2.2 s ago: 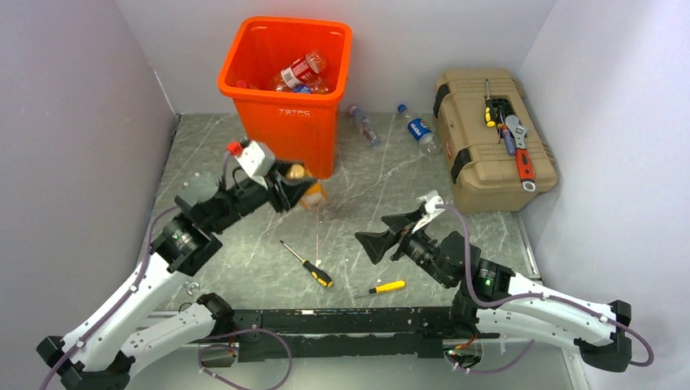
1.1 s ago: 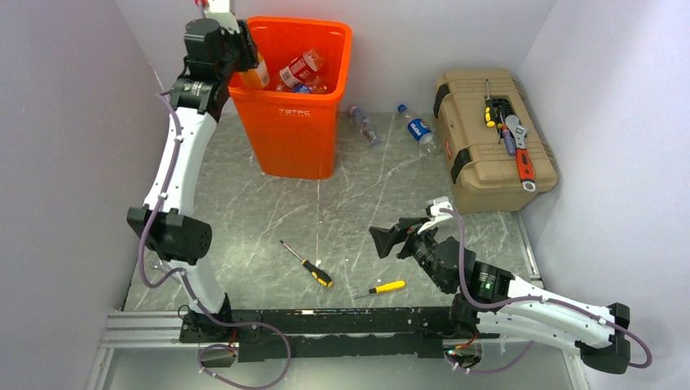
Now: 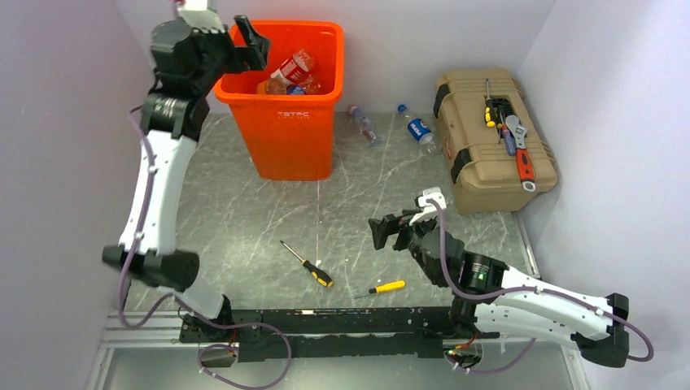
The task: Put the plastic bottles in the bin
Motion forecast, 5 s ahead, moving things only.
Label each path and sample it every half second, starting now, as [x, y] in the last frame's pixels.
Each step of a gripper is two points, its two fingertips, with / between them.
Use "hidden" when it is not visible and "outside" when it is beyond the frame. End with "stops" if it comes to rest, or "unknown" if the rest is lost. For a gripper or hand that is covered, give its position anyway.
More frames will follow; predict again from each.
clear bottle with white cap: [364, 125] [364, 125] [364, 125] [364, 125] [367, 124] [369, 123] [380, 121] [398, 119] [383, 161] [376, 177] [374, 179]
robot's left gripper: [232, 40]/[269, 41] [236, 134]/[269, 156] [239, 179]/[269, 196] [238, 179]/[269, 195] [239, 179]/[268, 192] [240, 179]/[269, 193] [236, 179]/[265, 191] [244, 129]/[271, 143] [358, 148]/[369, 169] [372, 146]/[382, 165] [377, 152]/[383, 166]
robot's right gripper: [370, 218]/[403, 210] [379, 183]/[413, 184] [366, 161]/[395, 163] [359, 148]/[385, 146] [362, 142]/[385, 140] [364, 140]/[379, 138] [373, 145]/[388, 146] [384, 159]/[400, 157] [375, 206]/[385, 193] [369, 210]/[378, 196] [365, 219]/[378, 196]

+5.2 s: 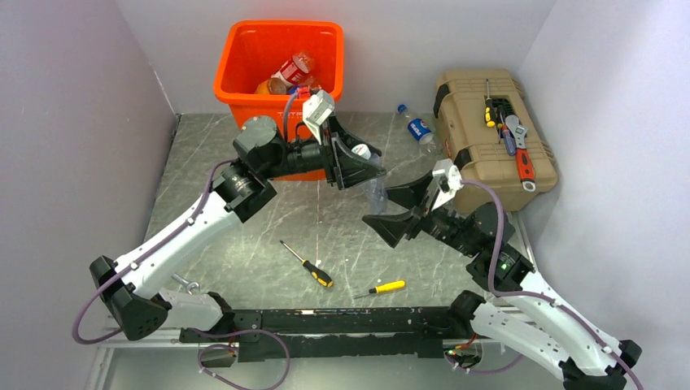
clear bottle with white cap: [373, 180] [374, 179] [376, 177] [377, 175] [349, 153] [299, 114] [257, 80] [260, 78] [263, 75] [265, 80] [265, 88]
robot's left gripper: [381, 154]/[385, 168] [379, 155]/[386, 174] [364, 141]/[371, 151] [374, 146]/[379, 151] [369, 136]/[375, 142] [304, 60]/[316, 67] [252, 40]/[264, 42] [244, 16]/[257, 20] [254, 52]/[263, 52] [259, 60]/[268, 61] [252, 56]/[282, 61]
robot's right gripper: [363, 216]/[378, 191] [362, 213]/[370, 201] [364, 208]/[373, 196] [363, 207]/[372, 195] [357, 213]/[376, 189] [393, 221]/[410, 190] [394, 190]/[425, 183] [393, 160]/[428, 162] [401, 128]/[431, 135] stops

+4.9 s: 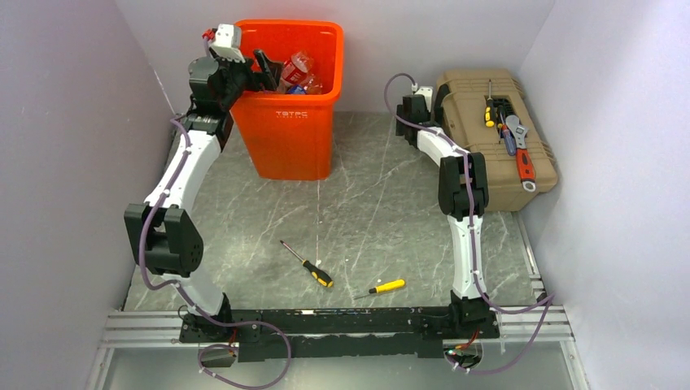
blue-label bottle with blue cap: hidden hidden hidden [403, 118] [390, 152] [374, 160] [363, 140] [292, 40] [293, 71] [298, 83] [298, 83]
robot's left gripper: [254, 60]/[283, 64] [245, 33]/[280, 45] [240, 48]/[275, 60] [275, 67]/[297, 81] [345, 104]/[356, 126] [375, 114]/[382, 134] [375, 112]/[379, 120] outside [264, 18]/[298, 26] [138, 73]/[190, 69] [196, 176]/[234, 167]
robot's right gripper: [408, 130]/[434, 133] [401, 146]/[422, 149] [393, 148]/[411, 150] [385, 157]/[405, 153] [378, 193]/[392, 179] [366, 201]/[377, 186] [363, 201]/[382, 177] [379, 198]/[399, 171] [388, 199]/[411, 178] [404, 185]/[432, 180] [403, 187]/[434, 190]

